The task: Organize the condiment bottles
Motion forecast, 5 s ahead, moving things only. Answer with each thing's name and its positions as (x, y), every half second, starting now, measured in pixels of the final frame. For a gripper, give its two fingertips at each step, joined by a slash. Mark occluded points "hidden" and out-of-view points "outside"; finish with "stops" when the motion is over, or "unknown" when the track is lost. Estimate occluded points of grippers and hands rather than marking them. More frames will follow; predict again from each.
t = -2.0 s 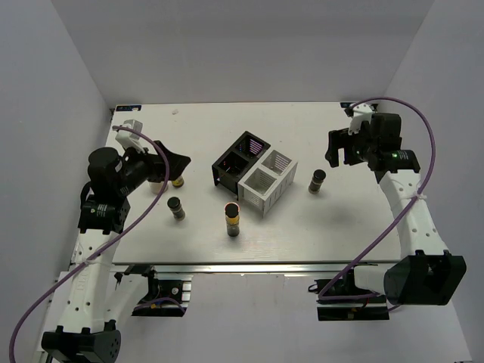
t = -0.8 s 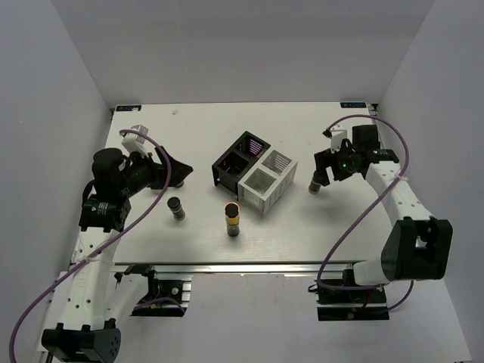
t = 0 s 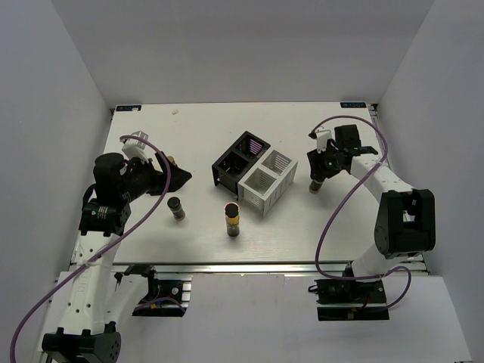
small black-capped spice jar: (317, 181) (322, 170) (292, 145) (279, 152) (276, 159) (274, 163) (274, 165) (274, 165) (274, 165) hidden hidden
robot's left gripper: (172, 176)/(190, 174) (172, 176)/(190, 174) (172, 179)/(190, 177) (169, 181)/(187, 180) (169, 182)/(188, 181) (170, 184)/(188, 183) (169, 186)/(187, 184) (169, 187)/(187, 185) (171, 187)/(184, 186) (159, 200)/(176, 195) (137, 198)/(143, 194)
robot's right gripper: (312, 177)/(322, 172) (317, 168)/(326, 162) (291, 140)/(299, 132) (275, 148)/(282, 140) (271, 154)/(277, 146) (269, 154)/(275, 145) (269, 158)/(276, 150) (267, 158)/(277, 146) (263, 147)/(269, 138) (239, 191)/(237, 169) (188, 198)/(190, 179)

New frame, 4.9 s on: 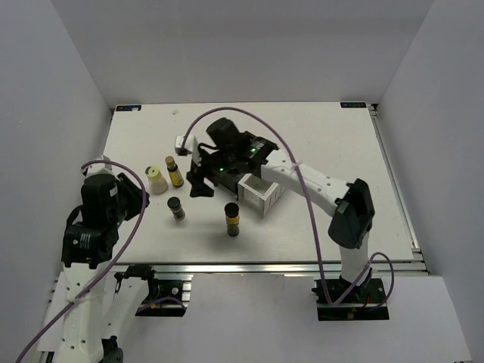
small black-capped spice jar: (176, 208) (176, 208) (176, 208) (177, 207) (189, 169) (268, 125) (288, 153) (283, 159) (280, 163) stops
robot's left gripper: (138, 198)/(146, 193) (126, 207)/(141, 197) (124, 210)/(139, 199) (124, 210)/(139, 199) (136, 200)/(139, 198) (159, 193)/(173, 188) (166, 188)/(180, 184) stops
robot's right gripper: (190, 195)/(192, 176) (179, 220)/(184, 201) (171, 214)/(178, 196) (170, 210)/(174, 200) (182, 168)/(186, 159) (264, 118)/(271, 109) (286, 148)/(292, 140) (279, 154)/(284, 146) (275, 158)/(279, 150) (275, 154)/(280, 147) (275, 158)/(280, 151)

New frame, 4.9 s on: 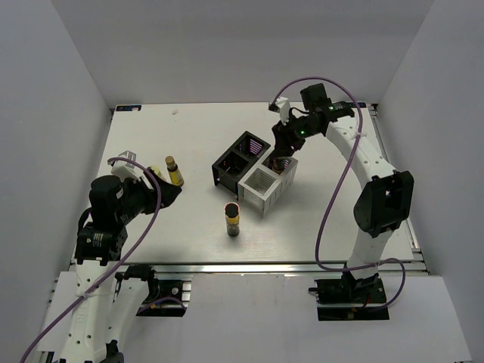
tall gold-banded bottle with black cap: (232, 219) (232, 219) (232, 219) (232, 219) (232, 219) (232, 219) (232, 219) (234, 158) (245, 119) (253, 125) (255, 132)
robot's left gripper: (165, 192)/(180, 187) (165, 192)/(180, 187) (171, 190)/(174, 189) (158, 185)/(174, 179) (155, 191)/(171, 183) stops
robot's right gripper: (275, 155)/(280, 148) (275, 167)/(282, 156) (270, 152)/(274, 143) (246, 220)/(241, 198) (239, 228)/(238, 204) (229, 227)/(229, 208) (225, 220)/(225, 208) (216, 153)/(218, 141) (249, 105)/(256, 98) (249, 114)/(257, 108) (251, 123)/(258, 115)

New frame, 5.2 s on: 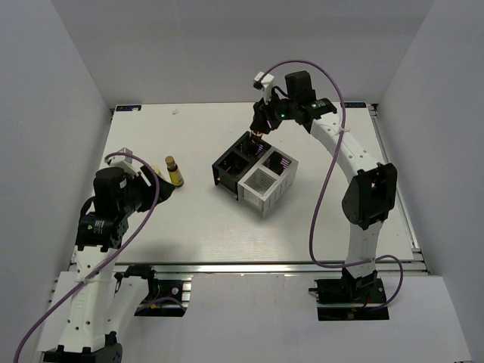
yellow-labelled bottle with tan cap: (175, 172) (175, 172) (175, 172) (175, 172) (175, 172) (175, 172) (175, 172) (175, 172) (176, 172) (177, 170) (182, 163)
robot's left gripper: (157, 193)/(173, 186) (158, 192)/(173, 185) (158, 194)/(174, 186) (158, 193)/(174, 186) (155, 179)/(168, 173) (157, 170)/(176, 165) (162, 162)/(180, 159) (165, 168)/(179, 165) (169, 166)/(178, 165) (170, 164)/(178, 163) (176, 160)/(184, 158)
robot's right gripper: (250, 127)/(256, 119) (245, 137)/(250, 128) (246, 142)/(252, 133) (242, 138)/(252, 124) (247, 116)/(248, 114) (248, 152)/(254, 136) (251, 156)/(257, 139) (252, 155)/(258, 139) (252, 155)/(258, 139) stops

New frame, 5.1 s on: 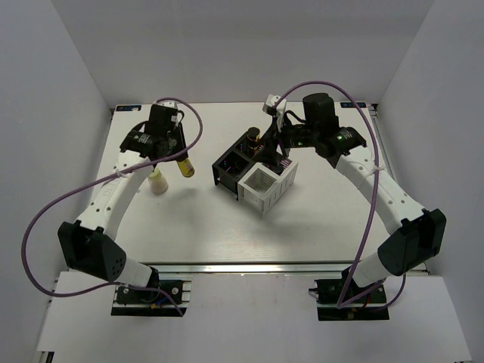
yellow-labelled bottle with tan cap: (183, 162) (218, 144) (230, 150) (231, 159) (233, 166) (233, 168) hidden hidden hidden hidden (233, 168)
cream bottle with pale yellow cap: (157, 181) (157, 181) (157, 181) (157, 181) hidden (157, 181) (157, 181) (157, 181) (157, 181) (165, 180) (210, 170)
robot's left gripper: (175, 155)/(184, 153) (208, 132)/(217, 131) (223, 139)/(232, 140) (226, 151)/(234, 153) (224, 151)/(241, 154) (215, 132)/(215, 132) (141, 183)/(163, 171) (137, 191)/(158, 180) (145, 174)/(160, 167) (150, 173)/(162, 167) (199, 162)/(212, 162)
robot's right gripper: (252, 158)/(258, 143) (256, 150)/(257, 150) (263, 149)/(263, 149) (263, 151)/(264, 149) (262, 154)/(265, 148) (259, 160)/(260, 155) (206, 186)/(208, 167) (211, 189)/(216, 171) (218, 184)/(223, 165) (226, 169)/(230, 160) (276, 114)/(276, 114)

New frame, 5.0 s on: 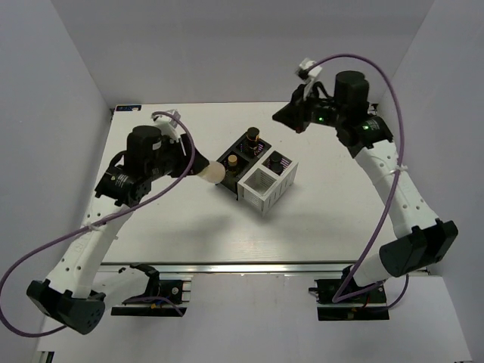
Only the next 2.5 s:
cream bottle with pale yellow cap: (208, 170) (261, 179) (259, 178) (258, 182) (259, 188) (259, 188)
robot's left gripper: (194, 162)/(207, 161) (254, 166)/(268, 170) (252, 163)/(265, 168) (251, 167)/(268, 174) (263, 152)/(263, 152) (202, 159)/(227, 159)
robot's right gripper: (272, 116)/(272, 116) (305, 115)/(305, 115) (306, 127)/(306, 127) (305, 133)/(306, 132) (297, 145)/(313, 133) (303, 147)/(323, 140)

